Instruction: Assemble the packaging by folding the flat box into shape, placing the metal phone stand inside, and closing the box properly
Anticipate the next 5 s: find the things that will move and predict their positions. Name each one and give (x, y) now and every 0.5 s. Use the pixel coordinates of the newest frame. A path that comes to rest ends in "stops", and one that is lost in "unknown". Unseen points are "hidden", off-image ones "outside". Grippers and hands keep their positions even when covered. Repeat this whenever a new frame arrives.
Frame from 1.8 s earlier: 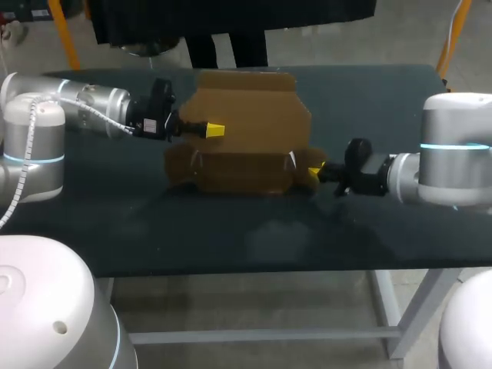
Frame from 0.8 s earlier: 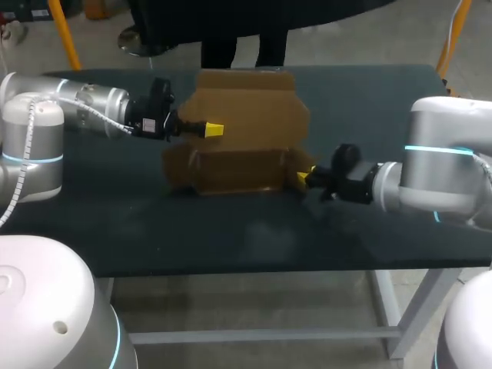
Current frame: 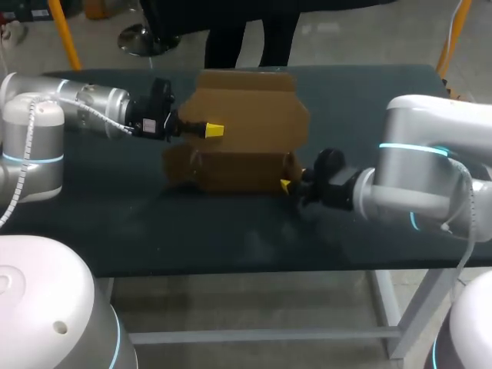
robot's right gripper: (293, 179) (297, 186) (292, 191) (290, 189) (296, 194) (311, 197) (318, 186) (308, 180) (301, 176) (294, 173) (293, 172)

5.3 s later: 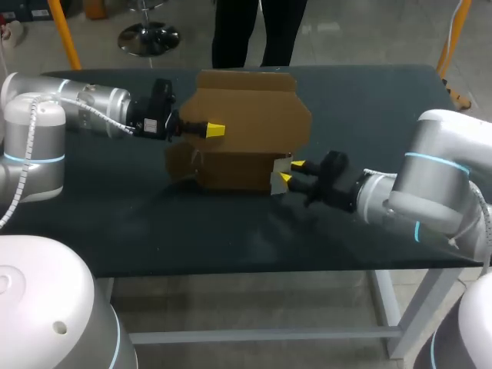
cardboard packaging box: (241, 135) (241, 135) (241, 135) (240, 135) (239, 135) (238, 135) (239, 138) (244, 146) (254, 148) (264, 146) (274, 143)
robot's left gripper: (218, 129) (218, 129) (218, 129) (218, 129) (217, 129) (215, 129) (217, 129) (215, 132) (209, 135) (201, 137) (194, 135)
robot's right gripper: (291, 171) (288, 171) (286, 169) (286, 166) (285, 164) (283, 163) (284, 160) (287, 159) (297, 156) (302, 153) (303, 148)

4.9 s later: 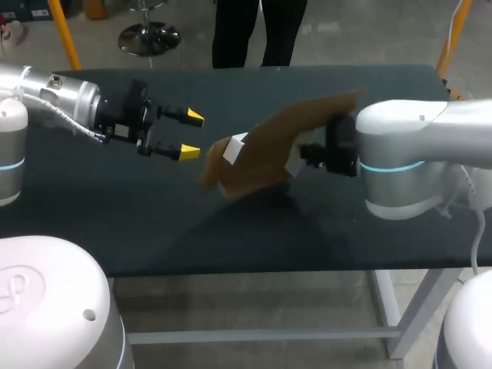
cardboard packaging box: (272, 145) (282, 137) (284, 122) (284, 113) (271, 111) (269, 115) (264, 133) (264, 138) (261, 147) (258, 156) (256, 162)
robot's left gripper: (194, 135) (194, 134) (188, 134) (182, 138) (183, 136) (177, 142) (173, 147) stops
robot's right gripper: (303, 148) (302, 149) (304, 141) (315, 141) (315, 143) (318, 151) (318, 167) (319, 170) (317, 179) (314, 185) (311, 189)

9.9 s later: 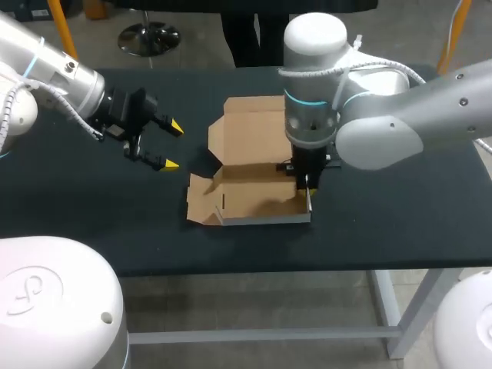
robot's left gripper: (173, 148) (173, 148) (173, 148) (173, 148) (170, 146) (164, 160) (161, 164) (160, 169) (166, 173) (174, 183) (183, 192)

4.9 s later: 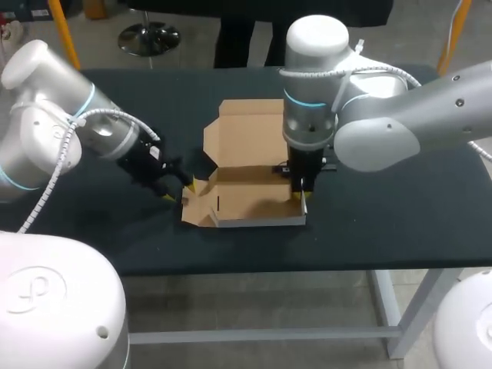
robot's left gripper: (181, 191) (188, 194) (202, 187) (212, 185) (188, 186) (170, 189) (176, 199) (187, 200) (193, 198) (199, 194) (200, 192)

